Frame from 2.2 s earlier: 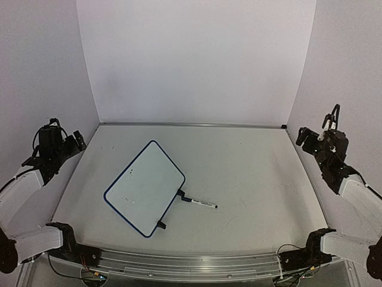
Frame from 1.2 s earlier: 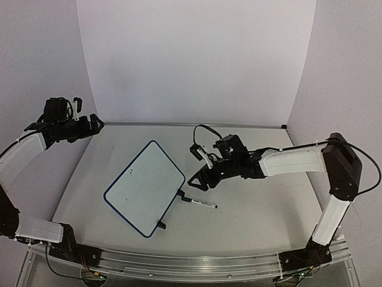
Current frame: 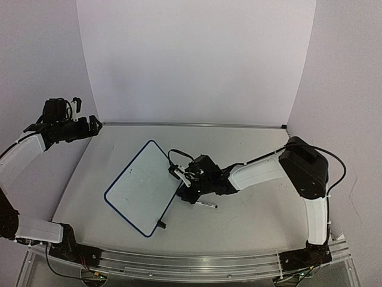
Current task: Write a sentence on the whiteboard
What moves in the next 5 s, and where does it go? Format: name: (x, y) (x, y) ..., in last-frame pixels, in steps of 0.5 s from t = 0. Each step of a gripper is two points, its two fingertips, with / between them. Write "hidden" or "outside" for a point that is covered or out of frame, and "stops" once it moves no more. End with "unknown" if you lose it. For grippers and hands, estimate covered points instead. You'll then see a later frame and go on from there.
blue-framed whiteboard: (146, 188) (146, 178) (173, 163) (191, 156) (196, 154) stops
white marker: (201, 203) (201, 203) (201, 203) (201, 203) (201, 203) (201, 203) (200, 202) (196, 196) (193, 191) stops
dark blue marker cap: hidden hidden (186, 199) (186, 199) (186, 199) (186, 199) (186, 198) (182, 189) (179, 182) stops
left gripper: (102, 126)/(94, 135) (102, 126)/(94, 135) (102, 126)/(94, 135) (103, 126)/(94, 135) (106, 136)/(95, 145) (117, 152)/(104, 163) (132, 168)/(118, 180) (154, 174)/(141, 183) (173, 179)/(161, 185) (180, 181)/(175, 184) (180, 179)/(177, 182)
right gripper: (181, 197)/(177, 193) (179, 193)/(176, 190) (190, 184)/(187, 182) (200, 180)/(197, 177) (210, 194)/(203, 188) (209, 205)/(202, 198) (203, 206)/(200, 202) (198, 200)/(196, 196) (194, 195)/(193, 192) (191, 194)/(191, 192) (190, 196)/(193, 191)

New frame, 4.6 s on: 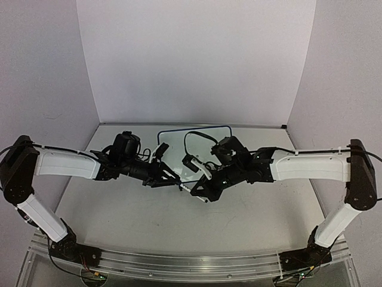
white marker: (192, 192) (191, 192) (190, 167) (188, 152) (184, 151) (188, 159) (189, 159) (189, 158) (190, 159) (192, 159) (198, 157)
dark blue marker cap: (178, 182) (178, 182) (173, 163) (171, 151) (168, 150) (170, 157) (171, 157) (171, 155) (173, 157) (174, 157) (164, 150)
left gripper: (180, 181)/(177, 183) (180, 178)/(177, 181) (173, 160)/(172, 162) (171, 148)/(171, 150) (168, 147)/(168, 148) (171, 153)/(170, 155) (172, 153)/(171, 155) (172, 152)/(171, 154) (174, 154)/(173, 156) (174, 154)/(174, 156) (164, 147)/(164, 149)
right gripper: (191, 194)/(191, 192) (189, 196)/(193, 191) (184, 186)/(191, 181) (181, 165)/(185, 163) (183, 158)/(186, 155) (185, 157)/(187, 155) (184, 158)/(186, 155) (184, 159)/(185, 156) (185, 159)/(185, 157) (186, 159)/(186, 157) (194, 157)/(195, 155)

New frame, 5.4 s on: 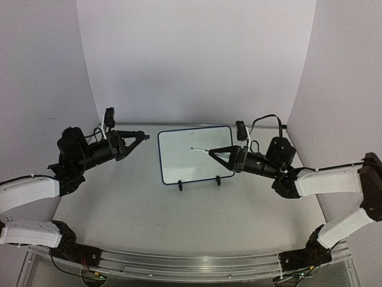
white marker: (209, 152) (218, 156) (224, 159) (224, 161) (220, 161) (216, 159) (213, 159) stops
dark blue marker cap: (144, 138) (144, 177) (146, 191) (147, 196) stops
left gripper: (144, 135)/(144, 137) (146, 175)/(144, 178) (149, 187)/(145, 190) (152, 186)/(142, 192) (150, 167)/(136, 175) (150, 146)/(140, 153) (157, 142)/(149, 147) (160, 143)/(154, 147) (163, 141)/(158, 144) (163, 140)/(161, 143) (163, 142)/(162, 144)
right gripper: (209, 153)/(209, 151) (217, 157)/(217, 155) (221, 160)/(222, 158) (221, 162)/(222, 160) (219, 162)/(219, 160) (215, 160)/(216, 158) (212, 160)/(213, 158) stops

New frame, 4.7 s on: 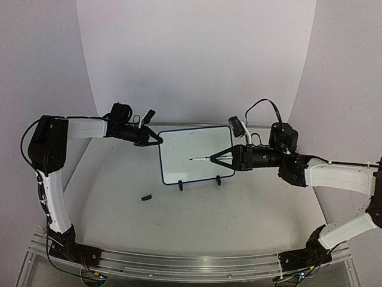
white marker: (211, 158) (211, 159) (208, 162) (202, 160) (189, 149) (179, 144) (176, 143) (176, 145) (178, 155) (178, 149) (177, 149)
left gripper: (163, 141)/(162, 142) (163, 144)/(162, 145) (161, 146)/(160, 148) (160, 148)/(159, 150) stops
right gripper: (210, 159)/(211, 157) (210, 160)/(210, 158) (206, 163)/(207, 161) (198, 161)/(199, 159) (183, 151)/(184, 149) (174, 146)/(175, 144) (171, 144)/(172, 143) (171, 146)/(171, 144) (173, 156)/(173, 154) (173, 150)/(174, 148) (172, 150)/(173, 148)

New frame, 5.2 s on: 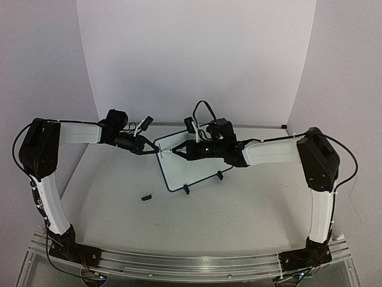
right gripper: (172, 151)/(173, 149) (171, 151)/(172, 149) (172, 149)/(173, 148) (174, 147)/(175, 146) (175, 145)/(175, 143) (173, 143)/(173, 141) (174, 146)/(174, 145) (176, 154)/(176, 152) (177, 154)/(178, 152) (178, 151)/(178, 150) (178, 148)/(178, 147)

